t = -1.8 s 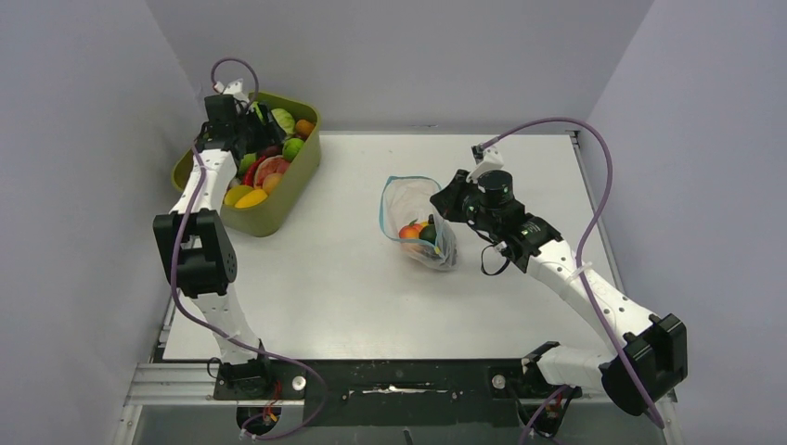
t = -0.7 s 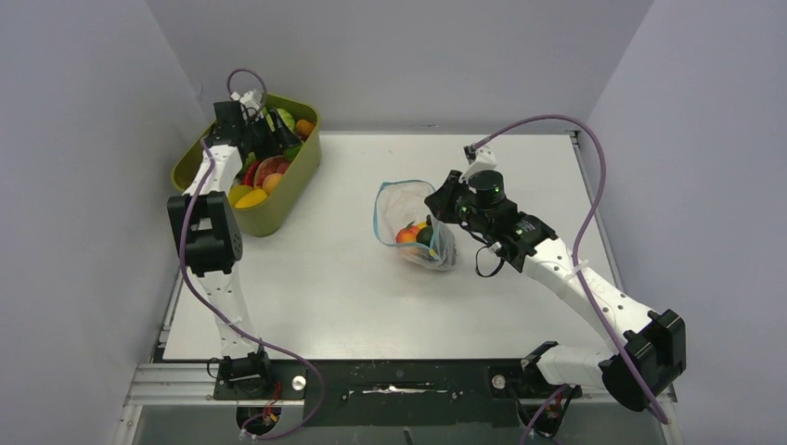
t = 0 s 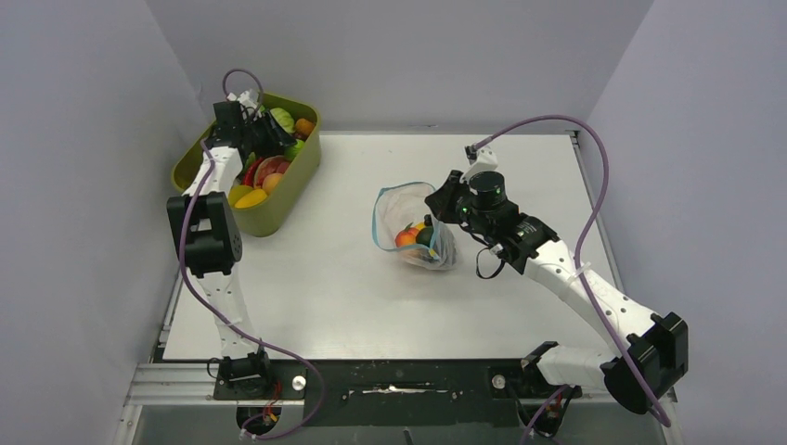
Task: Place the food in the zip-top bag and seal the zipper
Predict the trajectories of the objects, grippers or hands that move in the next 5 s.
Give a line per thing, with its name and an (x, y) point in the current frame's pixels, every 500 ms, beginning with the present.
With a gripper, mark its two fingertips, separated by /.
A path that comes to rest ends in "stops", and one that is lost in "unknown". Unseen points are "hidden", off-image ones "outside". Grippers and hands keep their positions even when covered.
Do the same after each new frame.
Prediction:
small bumpy green fruit: (293, 149) (292, 149) (291, 149) (291, 149) (290, 150) (289, 150) (280, 151) (270, 153) (274, 152) (307, 158) (350, 170)
robot's left gripper: (286, 146)/(294, 142) (283, 144)/(290, 140) (276, 142)/(280, 141) (275, 147)/(293, 139) (284, 152)/(299, 145) (283, 150)/(296, 144) (269, 147)/(282, 142) (254, 147)/(267, 142) (257, 149)/(270, 144) (284, 151)/(295, 147) (337, 162)/(345, 162)
robot's right gripper: (426, 199)/(429, 200) (428, 199)/(431, 199) (428, 199)/(431, 199) (429, 200)/(432, 200) (429, 200)/(431, 200) (429, 200)/(431, 200) (428, 201)/(430, 201) (427, 202)/(429, 202) (427, 203)/(429, 204) (421, 195)/(423, 195) (416, 184)/(418, 184)

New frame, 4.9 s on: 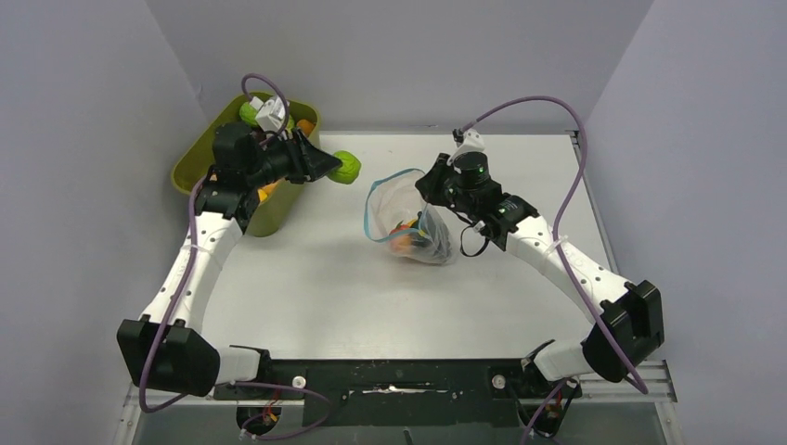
small bumpy green fruit: (344, 167) (379, 187) (396, 201) (393, 208) stops
robot's left gripper: (331, 161)/(340, 160) (382, 181)/(389, 187) (385, 192)/(394, 197) (380, 193)/(398, 202) (373, 183)/(395, 193) (346, 165)/(372, 172) (262, 151)/(290, 146) (219, 159)/(246, 144) (215, 154)/(241, 139) (216, 156)/(241, 142) (226, 161)/(249, 146)

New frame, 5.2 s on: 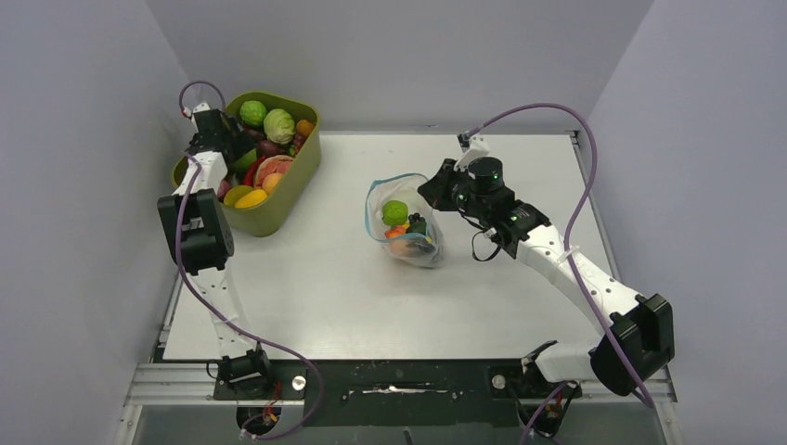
large pale green cabbage: (240, 155) (241, 155) (242, 152) (243, 160) (254, 149) (290, 157) (334, 164) (372, 172) (387, 190) (396, 207) (396, 209)
robot's left gripper: (226, 160)/(248, 145) (229, 159)/(247, 148) (229, 152)/(246, 143) (229, 163)/(246, 154) (239, 148)/(256, 140) (274, 156)/(289, 150) (324, 160)/(335, 157) (363, 170)/(372, 171) (375, 185)/(385, 186) (382, 202)/(397, 203) (377, 190)/(401, 196)

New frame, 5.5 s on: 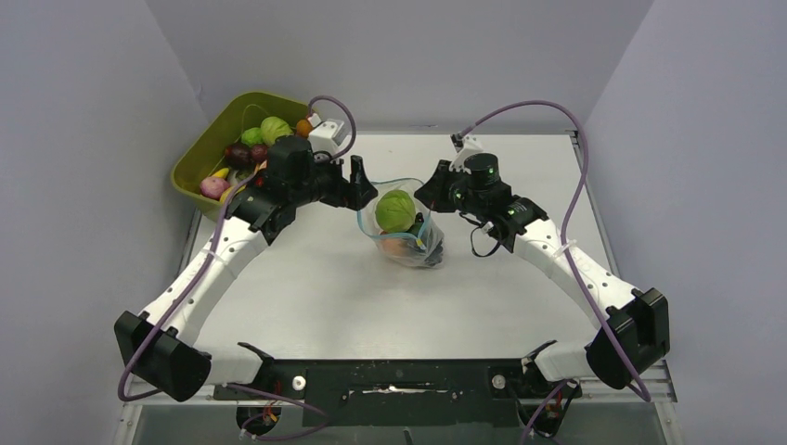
clear zip-top bag with blue zipper: (401, 224) (396, 226) (391, 228) (377, 229) (366, 232) (362, 234) (360, 236) (360, 237) (360, 238) (368, 241) (373, 245)
large pale green cabbage: (396, 211) (391, 213) (385, 215) (362, 226) (349, 235) (345, 239) (343, 242) (345, 243) (347, 243) (354, 241) (357, 243)
robot's left gripper: (349, 183)/(377, 192) (353, 206)/(365, 209) (353, 209)/(354, 209) (337, 209)/(339, 209) (331, 216)/(333, 216) (332, 223)/(333, 222) (332, 226)/(333, 226) (332, 227)/(334, 227) (324, 224)/(335, 225) (351, 203)/(366, 233) (378, 199)/(383, 233)
robot's right gripper: (416, 194)/(419, 194) (411, 195)/(413, 195) (403, 199)/(409, 199) (409, 244)/(422, 230) (413, 234)/(425, 218) (409, 236)/(417, 219) (402, 229)/(409, 214) (397, 226)/(400, 218) (402, 221)/(403, 219) (405, 226)/(406, 223) (405, 233)/(405, 230)

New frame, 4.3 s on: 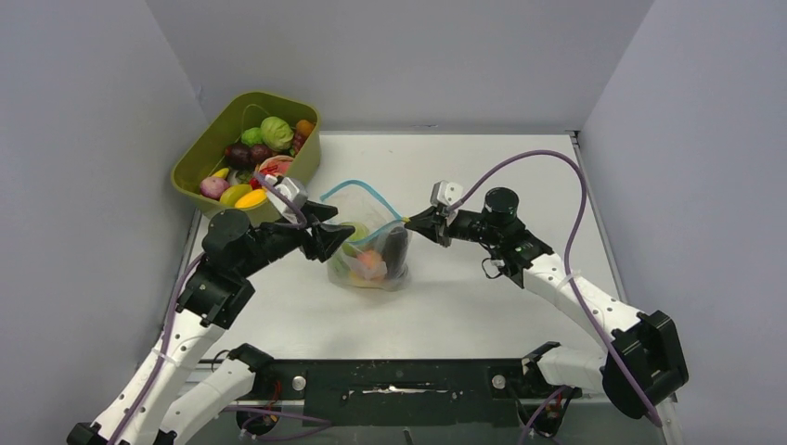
clear zip-top bag with blue zipper: (366, 238) (371, 243) (373, 246) (376, 250) (379, 254) (381, 256) (381, 258) (379, 260) stops
large pale green cabbage: (353, 240) (356, 242) (358, 245) (361, 248) (362, 250) (363, 251) (364, 253) stops
robot's left gripper: (338, 209)/(353, 225) (371, 199)/(379, 235) (386, 199)/(388, 234) (393, 218)/(393, 223) (391, 226)/(391, 229) (392, 218)/(392, 231) (404, 221)/(404, 232) (402, 222)/(402, 237) (402, 225)/(402, 227) (402, 217)/(401, 233) (401, 229)/(401, 232)
robot's right gripper: (405, 223)/(406, 220) (405, 233)/(405, 230) (405, 231)/(405, 228) (405, 226)/(405, 223) (405, 232)/(407, 226) (402, 226)/(403, 223) (398, 232)/(399, 229) (396, 235)/(397, 232) stops

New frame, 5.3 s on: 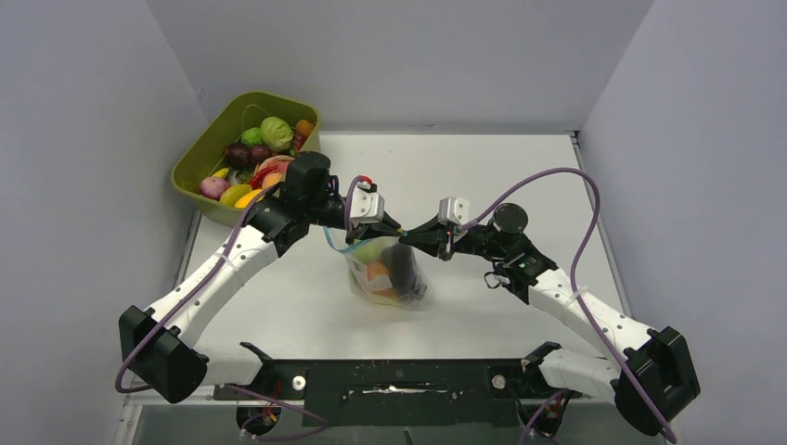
clear zip-top bag with blue zipper: (384, 264) (387, 263) (385, 270) (382, 270) (380, 269) (379, 271) (379, 272) (382, 270) (391, 266) (400, 263) (408, 259)
large pale green cabbage: (369, 256) (370, 256) (368, 264) (366, 264) (364, 263) (364, 264) (364, 264) (367, 263) (374, 260) (381, 256) (389, 252)
robot's left gripper: (401, 229)/(400, 232) (400, 229)/(400, 232) (391, 231)/(391, 234) (384, 231)/(384, 234) (384, 232)/(384, 236) (386, 223)/(386, 239) (387, 231)/(387, 242) (386, 238)/(386, 241) (384, 236)/(384, 239) (376, 234)/(377, 237) (375, 236)/(375, 239)
robot's right gripper: (399, 238)/(399, 235) (404, 237)/(405, 234) (412, 236)/(412, 233) (407, 240)/(410, 229) (396, 234)/(397, 230) (394, 240)/(394, 237) (394, 240)/(394, 237) (396, 238)/(397, 235) (413, 231)/(413, 227) (434, 217)/(435, 214) (470, 210)/(472, 208)

